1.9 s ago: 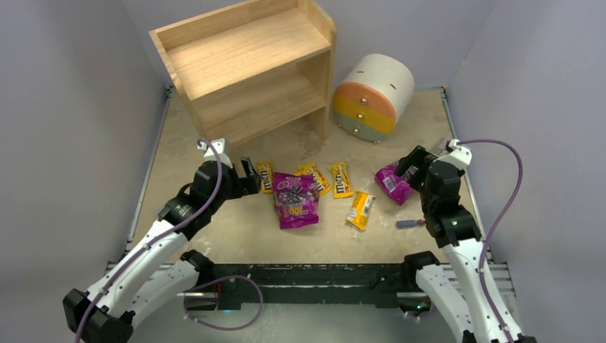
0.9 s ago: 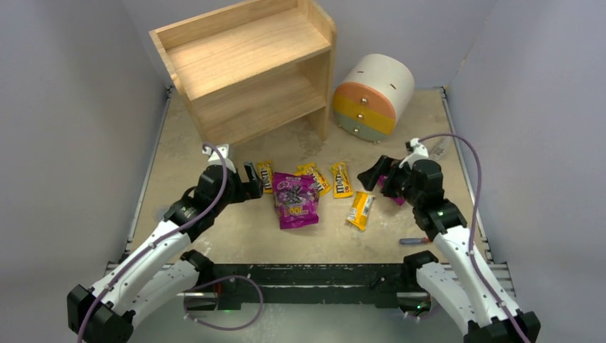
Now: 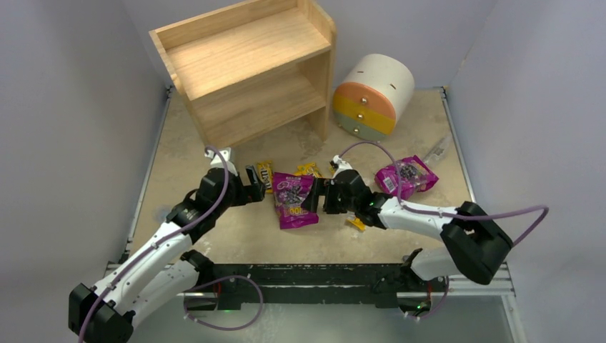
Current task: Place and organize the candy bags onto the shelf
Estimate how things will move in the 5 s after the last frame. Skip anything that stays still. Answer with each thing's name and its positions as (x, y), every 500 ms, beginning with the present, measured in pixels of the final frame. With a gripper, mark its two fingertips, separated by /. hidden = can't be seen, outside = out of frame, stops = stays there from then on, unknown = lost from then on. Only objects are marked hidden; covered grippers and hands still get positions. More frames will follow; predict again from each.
purple candy bag: (296, 200) (296, 198) (313, 168) (314, 150) (303, 144) (300, 151) (306, 164) (310, 176) (308, 182) (306, 191) (304, 200)
robot's left gripper: (239, 189)/(265, 186) (242, 189)/(268, 186) (268, 175)/(287, 177) (281, 169)/(294, 167) (287, 164)/(297, 159) (298, 160)/(299, 159) (302, 161)/(303, 161) (307, 189)/(307, 190) (301, 196)/(300, 198) (301, 204)/(300, 206) (300, 207)/(299, 209)
robot's right gripper: (302, 205)/(323, 205) (305, 199)/(307, 199) (315, 171)/(316, 171) (318, 154)/(318, 154) (308, 143)/(309, 143) (302, 152)/(303, 152) (309, 177)/(326, 170) (324, 199)/(343, 182) (316, 201)/(331, 177) (315, 206)/(317, 168) (305, 209)/(301, 176)

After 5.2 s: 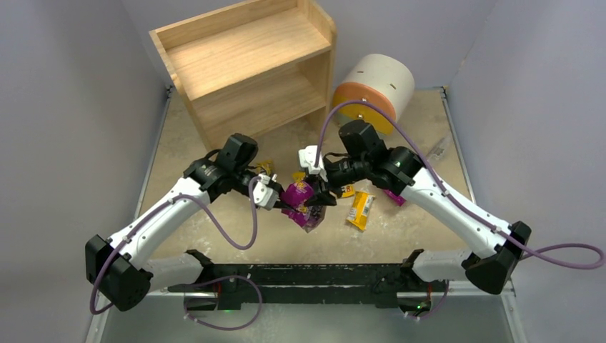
purple candy bag: (303, 204) (315, 189) (324, 165) (325, 152) (321, 153) (316, 149) (301, 130) (297, 120) (295, 115) stops
robot's left gripper: (299, 209)/(298, 210) (300, 185)/(293, 218) (276, 137)/(297, 160) (308, 149)/(318, 171) (315, 156)/(316, 158) (308, 151)/(309, 153) (290, 132)/(291, 132) (286, 124)/(286, 123) (284, 118)/(284, 117) (284, 117)/(284, 116) (282, 122)/(283, 120)
robot's right gripper: (304, 204)/(301, 186) (316, 194)/(317, 192) (335, 152)/(336, 152) (330, 148)/(331, 148) (325, 146)/(333, 147) (323, 156)/(344, 157) (317, 159)/(331, 158) (308, 144)/(314, 143) (303, 130)/(306, 129) (304, 128)/(306, 127) (305, 135)/(306, 135)

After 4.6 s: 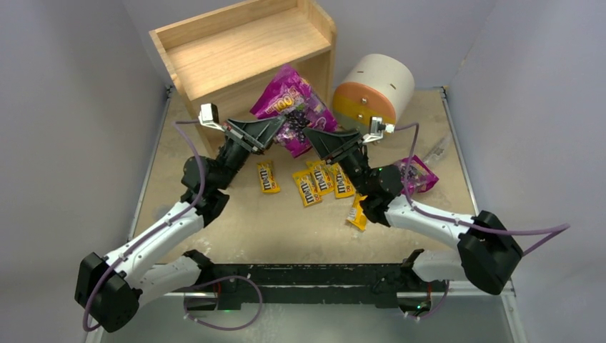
purple candy bag: (294, 111) (299, 114) (305, 117) (308, 116) (302, 104) (295, 91) stops
robot's left gripper: (285, 117)/(284, 116) (279, 124)/(284, 120) (249, 141)/(271, 131) (250, 152)/(274, 152) (242, 151)/(267, 150) (238, 153)/(264, 150) stops
robot's right gripper: (304, 128)/(305, 126) (310, 140)/(311, 140) (317, 155)/(320, 157) (316, 123)/(318, 125) (300, 98)/(302, 101) (301, 93)/(304, 98) (301, 84)/(313, 99) (311, 85)/(329, 93) (296, 91)/(318, 81) (288, 89)/(308, 77) (288, 91)/(309, 81)

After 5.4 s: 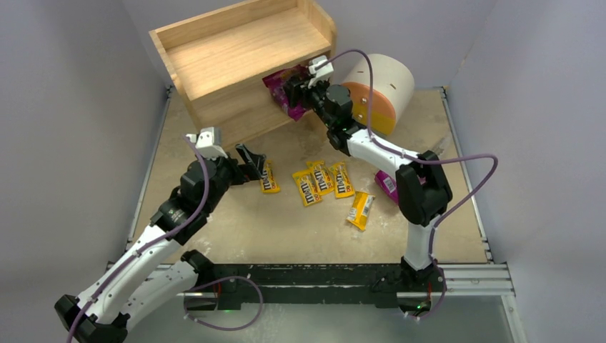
robot's left gripper: (236, 158)/(263, 155) (235, 158)/(262, 155) (236, 159)/(263, 156) (237, 159)/(264, 156) (238, 159)/(265, 156) (239, 160)/(266, 157) (239, 159)/(266, 157) (242, 160)/(268, 158) (254, 159)/(279, 160) stops
robot's right gripper: (287, 88)/(307, 79) (286, 87)/(307, 78) (287, 85)/(308, 76) (294, 89)/(317, 80) (311, 109)/(335, 100) (309, 117)/(332, 110) (306, 108)/(329, 102) (342, 125)/(369, 126) (389, 162)/(414, 175) (401, 174)/(422, 191) (404, 184)/(408, 188)

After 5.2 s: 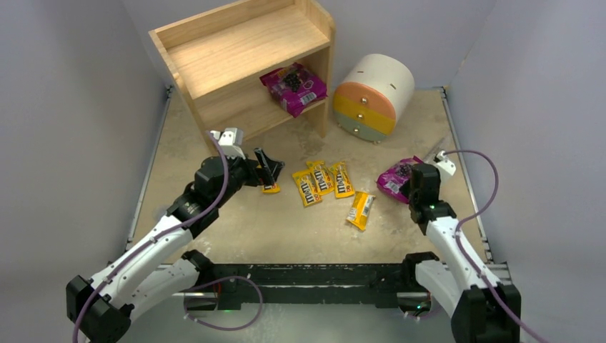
purple candy bag: (405, 180) (375, 175) (341, 169) (334, 169) (327, 165) (315, 146) (311, 136) (309, 129) (305, 126) (300, 126) (284, 124)
robot's left gripper: (258, 161)/(282, 163) (271, 166)/(294, 169) (302, 168)/(316, 173) (314, 163)/(322, 167) (316, 162)/(316, 162) (303, 148)/(304, 148) (295, 130)/(296, 131) (297, 130)/(298, 130) (293, 127)/(294, 128) (274, 139)/(290, 139) (237, 179)/(263, 175)
robot's right gripper: (409, 182)/(410, 183) (378, 171)/(379, 171) (355, 168)/(355, 167) (344, 169)/(345, 169) (339, 165)/(341, 161) (342, 156)/(356, 148) (339, 147)/(342, 143) (327, 138)/(325, 135) (321, 131)/(320, 131) (320, 132)/(320, 132) (310, 132)/(310, 132)

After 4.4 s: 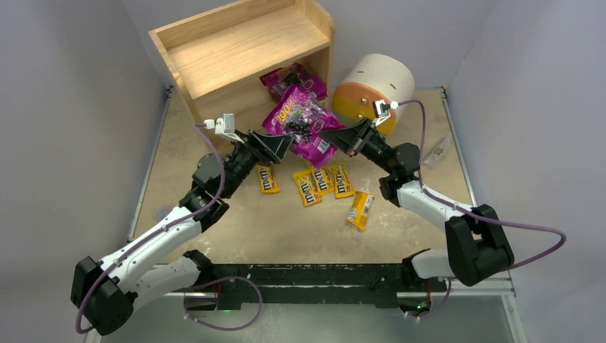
purple candy bag: (303, 126) (287, 124) (266, 123) (239, 122) (228, 118) (226, 117) (225, 117) (229, 115) (233, 115) stops
robot's left gripper: (278, 133)/(292, 134) (246, 172)/(270, 169) (219, 190)/(247, 183) (212, 191)/(240, 183) (212, 191)/(240, 183) (212, 191)/(240, 183) (213, 191)/(241, 184) (212, 191)/(240, 183) (212, 191)/(240, 183) (227, 194)/(254, 187) (240, 198)/(266, 192)
robot's right gripper: (320, 131)/(320, 131) (316, 134)/(316, 134) (279, 126)/(279, 126) (246, 126)/(246, 126) (235, 120)/(237, 120) (230, 118)/(233, 120) (226, 122)/(239, 126) (235, 125)/(257, 129) (253, 133)/(279, 135) (292, 160)/(319, 157) (299, 193)/(323, 188)

